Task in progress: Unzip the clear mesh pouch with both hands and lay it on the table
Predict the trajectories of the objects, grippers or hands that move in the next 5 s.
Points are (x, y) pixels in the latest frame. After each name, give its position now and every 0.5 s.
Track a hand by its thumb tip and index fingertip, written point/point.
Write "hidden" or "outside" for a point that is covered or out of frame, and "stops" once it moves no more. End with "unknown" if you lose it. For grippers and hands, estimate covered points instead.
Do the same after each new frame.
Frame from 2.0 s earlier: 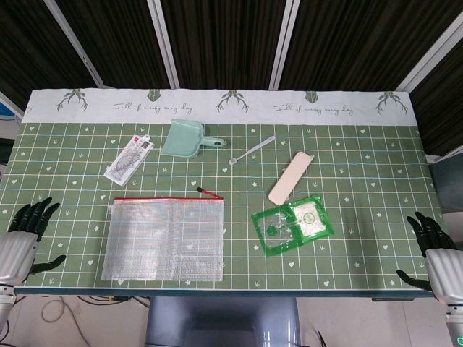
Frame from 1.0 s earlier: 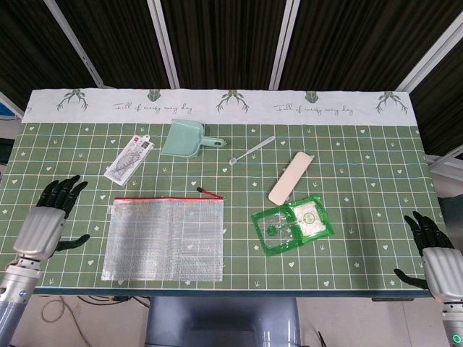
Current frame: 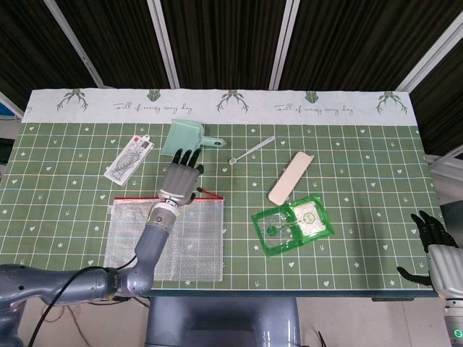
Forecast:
clear mesh pouch with red zipper: (164, 239) (164, 239) (164, 239) (164, 239) (164, 239) (164, 239) (165, 239) (169, 236) (178, 230) (187, 226) (196, 222)
left robot hand: (195, 194)/(202, 167) (203, 192)/(210, 172) (202, 191)/(210, 173) (202, 191)/(209, 177) (202, 191)/(207, 182) (201, 190)/(204, 185) (204, 189)/(207, 184) (215, 181)/(219, 175) (228, 173)/(233, 166) (234, 171)/(239, 166) (239, 168)/(243, 164)
right robot hand: (397, 267)/(412, 215) (398, 268)/(413, 215) (398, 269)/(413, 215) (398, 269)/(414, 215) (398, 269)/(414, 215) (398, 269)/(413, 216) (397, 270)/(412, 216) (389, 267)/(405, 213) (358, 253)/(374, 205) (306, 230)/(318, 194) (259, 215)/(268, 190)

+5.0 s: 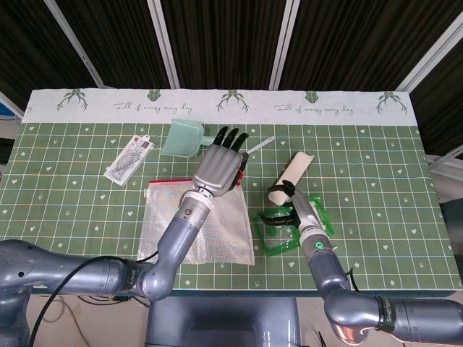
clear mesh pouch with red zipper: (196, 222) (199, 220) (200, 220) (200, 220) (199, 220) (198, 222) (198, 221) (199, 221) (204, 219) (211, 217) (227, 205)
left robot hand: (239, 168)/(243, 164) (241, 167)/(245, 163) (241, 167)/(245, 163) (241, 168)/(245, 164) (240, 168)/(244, 164) (239, 168)/(243, 164) (239, 167)/(243, 164) (234, 168)/(238, 166) (220, 169)/(223, 166) (211, 170)/(214, 168) (199, 166)/(201, 164)
right robot hand: (259, 215)/(268, 190) (246, 204)/(251, 187) (238, 201)/(244, 188) (235, 197)/(240, 189) (234, 191)/(238, 186) (236, 189)/(239, 186) (236, 189)/(239, 187) (234, 189)/(239, 186) (235, 186)/(239, 183) (236, 180)/(240, 177) (255, 164)/(259, 161)

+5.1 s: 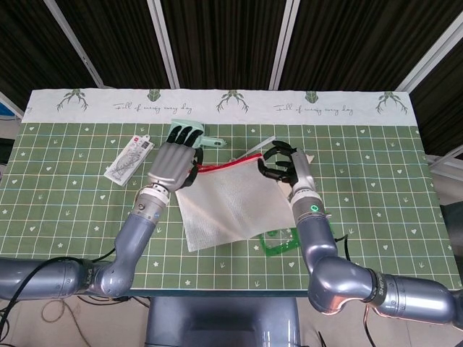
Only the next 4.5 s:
clear mesh pouch with red zipper: (231, 202) (235, 192) (238, 187) (241, 187) (241, 187) (241, 188) (240, 193) (237, 200) stops
left robot hand: (196, 166)/(198, 163) (174, 165)/(177, 162) (153, 167)/(158, 164) (141, 169)/(144, 168) (136, 171)/(139, 170) (135, 176)/(140, 167) (137, 192)/(142, 149) (123, 209)/(127, 159) (88, 237)/(85, 185) (61, 250)/(51, 199)
right robot hand: (260, 160)/(264, 157) (282, 156)/(286, 153) (296, 153)/(301, 151) (303, 153)/(308, 151) (304, 154)/(308, 152) (300, 160)/(310, 151) (290, 180)/(323, 140) (312, 199)/(337, 152) (361, 229)/(378, 175) (404, 255)/(415, 200)

